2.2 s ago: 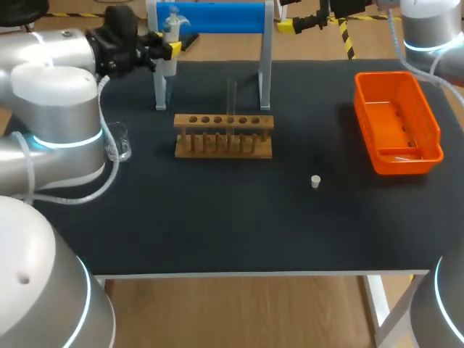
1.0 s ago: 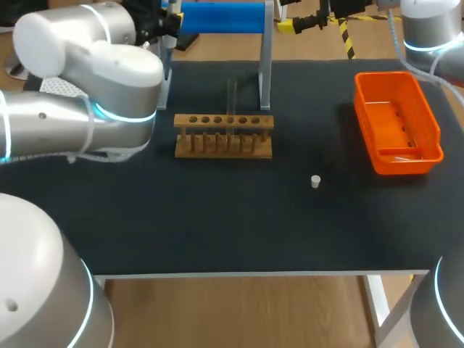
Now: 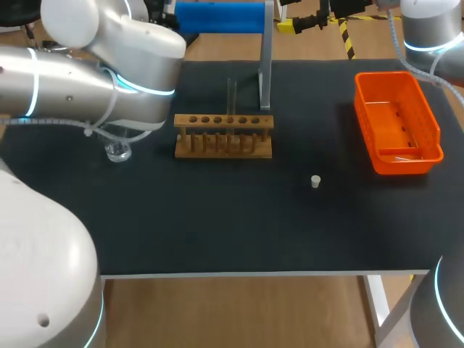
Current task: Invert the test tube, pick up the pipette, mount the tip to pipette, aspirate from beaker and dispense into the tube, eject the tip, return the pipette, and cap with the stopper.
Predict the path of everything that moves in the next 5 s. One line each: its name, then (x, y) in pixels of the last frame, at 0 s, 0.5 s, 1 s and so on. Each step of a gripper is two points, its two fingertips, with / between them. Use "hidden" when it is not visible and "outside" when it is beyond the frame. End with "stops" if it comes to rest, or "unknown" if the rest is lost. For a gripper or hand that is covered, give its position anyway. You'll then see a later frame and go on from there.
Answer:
white pipette: (169, 22) hidden hidden hidden hidden hidden hidden hidden hidden hidden (173, 36)
robot's left gripper: (165, 15)/(173, 17) (167, 12)/(176, 15) (168, 13)/(177, 15) (169, 15)/(178, 18) (170, 16)/(179, 19) (170, 17)/(179, 20) (166, 19)/(180, 23) (161, 11)/(193, 19) (166, 2)/(198, 14) (190, 17)/(213, 39) (194, 52)/(209, 77)

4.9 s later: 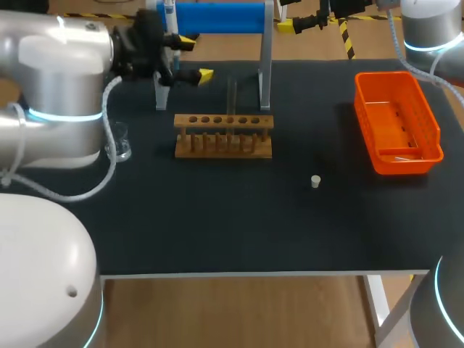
robot's left gripper: (195, 48)/(211, 72) (202, 60)/(213, 85) (209, 64)/(218, 89) (220, 71)/(228, 95) (230, 79)/(237, 103) (236, 81)/(243, 106) (240, 80)/(247, 105) (237, 82)/(246, 106) (236, 85)/(245, 110) (237, 84)/(245, 108) (240, 84)/(246, 109)

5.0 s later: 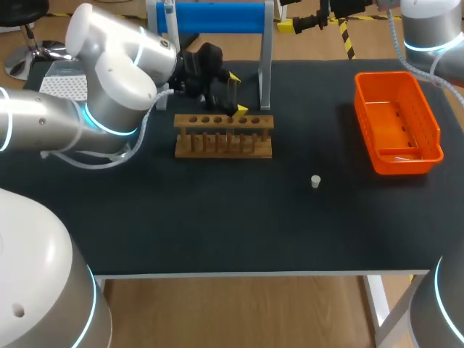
robot's right gripper: (276, 27)/(277, 4) (276, 27)/(277, 4) (276, 27)/(277, 4) (289, 29)/(287, 5) (348, 64)/(347, 39) (357, 101)/(359, 73) (353, 124)/(358, 96) (351, 175)/(357, 146) (339, 189)/(351, 163) (329, 193)/(343, 168) (325, 189)/(339, 166)

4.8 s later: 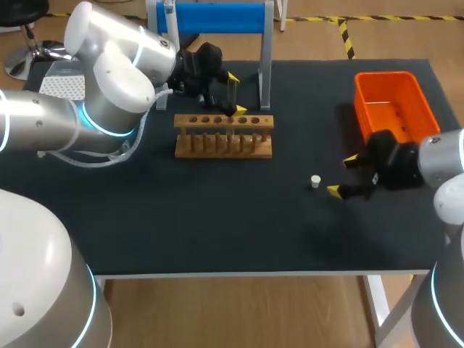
robot's right gripper: (328, 190)/(342, 166) (322, 191)/(335, 167) (315, 194)/(329, 170) (313, 195)/(326, 172) (312, 193)/(324, 173) (310, 194)/(321, 173) (310, 190)/(321, 172) (311, 188)/(319, 174) (310, 187)/(318, 175) stops

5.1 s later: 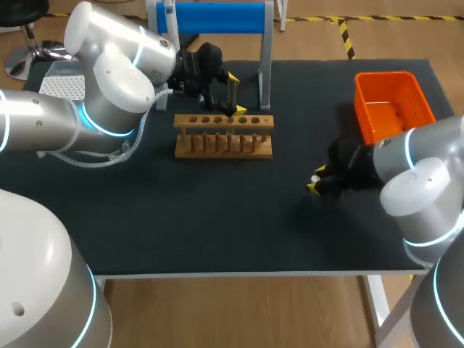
small white stopper: (315, 181) (315, 181) (315, 181) (315, 181) (315, 180) (312, 172) (309, 165) (305, 147) (301, 130) (297, 112) (275, 83)
robot's right gripper: (308, 188)/(314, 176) (308, 187)/(314, 177) (309, 186)/(314, 177) (309, 186)/(314, 177) (309, 185)/(314, 178) (310, 184)/(313, 179) (304, 166)/(306, 161) (308, 149)/(310, 144) (310, 147)/(312, 142) (291, 113)/(294, 108) (266, 80)/(268, 75)

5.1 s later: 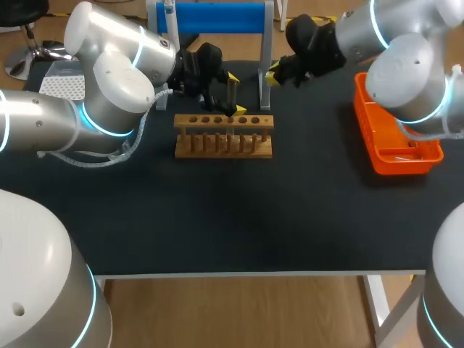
small white stopper: (270, 77) (268, 75) (265, 74) (254, 75) (244, 75) (237, 74) (235, 70) (235, 70) (232, 75) stops
robot's right gripper: (266, 79)/(268, 75) (265, 79)/(267, 74) (259, 77)/(261, 72) (244, 77)/(246, 72) (234, 74)/(236, 69) (233, 80)/(235, 75) (230, 72)/(232, 67) (230, 73)/(232, 68) (228, 78)/(230, 73) (227, 74)/(229, 69) (229, 78)/(230, 73)

